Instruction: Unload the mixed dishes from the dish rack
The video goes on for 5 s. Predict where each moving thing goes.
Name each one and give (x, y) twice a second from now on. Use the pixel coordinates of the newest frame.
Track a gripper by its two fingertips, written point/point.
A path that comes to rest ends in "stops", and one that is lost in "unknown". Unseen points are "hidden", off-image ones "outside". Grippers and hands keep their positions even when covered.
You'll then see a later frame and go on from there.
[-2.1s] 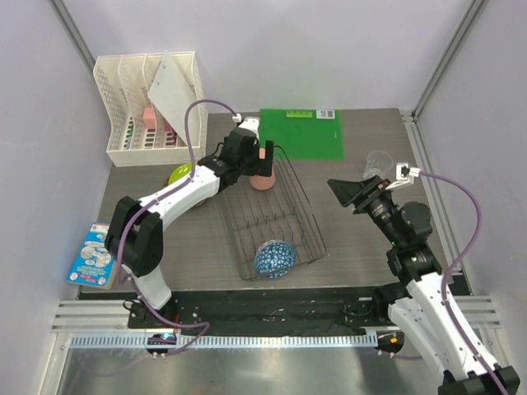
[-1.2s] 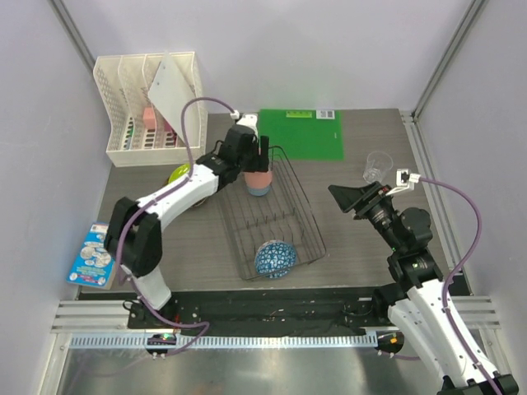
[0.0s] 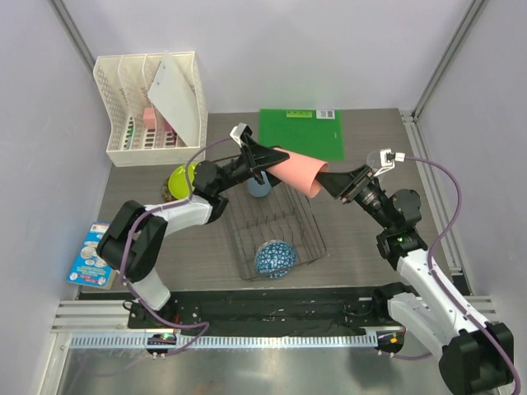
pink cup: (298, 172) (306, 171) (357, 154) (383, 175) (372, 188) stops
robot's left gripper: (296, 167)/(289, 155) (300, 174)/(292, 160) (240, 158)/(259, 151) (210, 187)/(234, 177) (213, 199)/(237, 190) (212, 203)/(236, 194) (214, 205)/(237, 196) (210, 204)/(234, 195) (207, 190)/(235, 183) (227, 168)/(256, 167) (243, 168)/(271, 169)
robot's right gripper: (316, 173)/(322, 174) (317, 169)/(317, 169) (373, 158)/(374, 158) (397, 178)/(398, 179) (384, 197)/(385, 198) (396, 183)/(397, 184) (389, 193)/(390, 194) (383, 182)/(397, 194) (353, 152)/(365, 161) (315, 178)/(325, 180) (313, 181)/(322, 182)

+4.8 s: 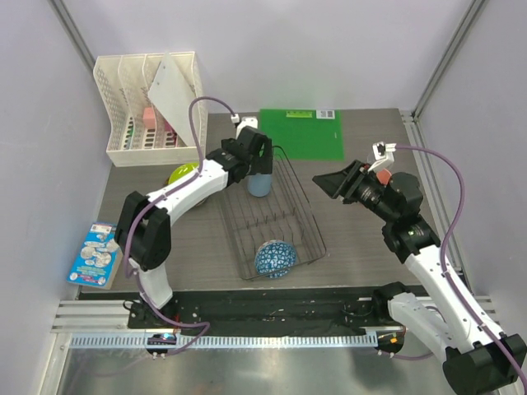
light blue cup: (259, 179) (257, 180) (262, 165) (285, 163) (288, 167) (293, 175) (346, 157) (378, 155) (380, 165) (378, 178) (376, 183)
robot's left gripper: (237, 166)/(266, 166) (245, 173)/(271, 173) (246, 175)/(264, 176) (276, 150)/(278, 148) (286, 163)/(279, 158) (295, 173)/(288, 168) (259, 154)/(263, 147) (219, 192)/(242, 184) (216, 199)/(240, 191) stops
robot's right gripper: (315, 177)/(324, 179) (312, 181)/(321, 183) (314, 182)/(323, 184) (314, 184)/(321, 184) (313, 177)/(316, 175) (295, 172)/(296, 171) (342, 146)/(345, 147) (386, 167)/(389, 170) (392, 175)/(395, 178) (383, 176)/(389, 181) (379, 159)/(388, 167)

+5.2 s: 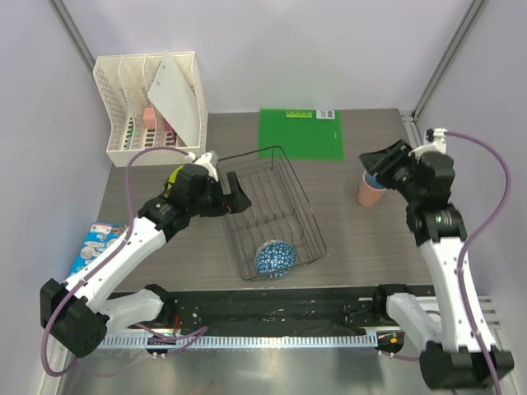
robot's left gripper: (224, 206)/(250, 203) (247, 222)/(270, 239) (251, 227)/(268, 247) (257, 236)/(268, 250) (263, 243)/(264, 245) (256, 242)/(256, 243) (260, 245)/(260, 245) (262, 245)/(262, 245) (261, 241)/(262, 241) stops
robot's right gripper: (361, 155)/(369, 162) (329, 197)/(336, 199) (329, 199)/(335, 200) (328, 200)/(334, 201) (328, 200)/(334, 201) (329, 201)/(335, 202) (322, 205)/(330, 208) (307, 222)/(318, 225) (308, 230)/(309, 230) (308, 226)/(309, 227) (305, 229)/(306, 230)

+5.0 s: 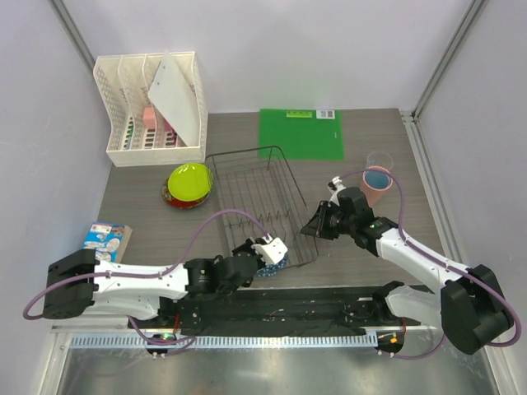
blue patterned bowl: (268, 258) (270, 259) (281, 254) (289, 245) (289, 243) (290, 239) (294, 212) (285, 191) (287, 188) (287, 190) (292, 196)
wire dish rack: (262, 210) (262, 212) (272, 207) (276, 199) (275, 200) (274, 204) stops
robot's left gripper: (261, 240)/(261, 240) (260, 240)/(261, 240) (273, 234)/(273, 235) (283, 228)/(284, 228) (280, 232)/(281, 233) (280, 230)/(280, 231) (281, 199)/(282, 199) (270, 177)/(271, 178) (270, 179)/(271, 179) (272, 184)/(273, 184) (277, 188)/(278, 188)
robot's right gripper: (304, 230)/(306, 231) (302, 231)/(304, 232) (314, 225)/(315, 226) (320, 217)/(322, 217) (318, 224)/(320, 224) (316, 224)/(318, 224) (313, 226)/(315, 226) (310, 225)/(319, 228) (313, 197)/(326, 200) (320, 187)/(334, 189) (304, 189)/(315, 191)

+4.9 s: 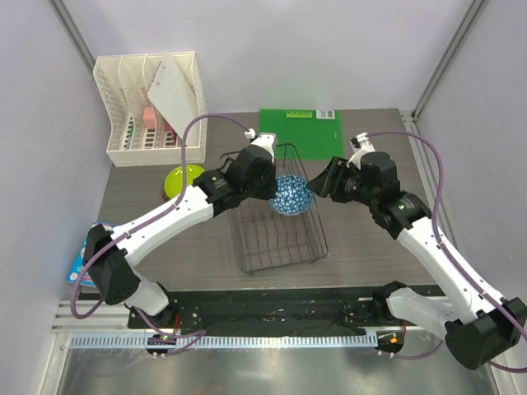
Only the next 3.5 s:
blue patterned bowl: (291, 195) (294, 198) (306, 189) (328, 204) (350, 219) (352, 220) (348, 224) (347, 225)
robot's left gripper: (276, 188)/(277, 188) (280, 187)/(281, 188) (256, 170)/(287, 174) (219, 180)/(251, 180) (215, 189)/(247, 187) (211, 200)/(242, 195) (209, 204)/(240, 199) (208, 206)/(239, 202)
robot's right gripper: (308, 185)/(320, 187) (308, 198)/(309, 198) (324, 187)/(325, 188) (369, 212)/(370, 213) (372, 227)/(373, 228) (366, 230)/(367, 231) (359, 231)/(365, 236) (359, 215)/(369, 224)

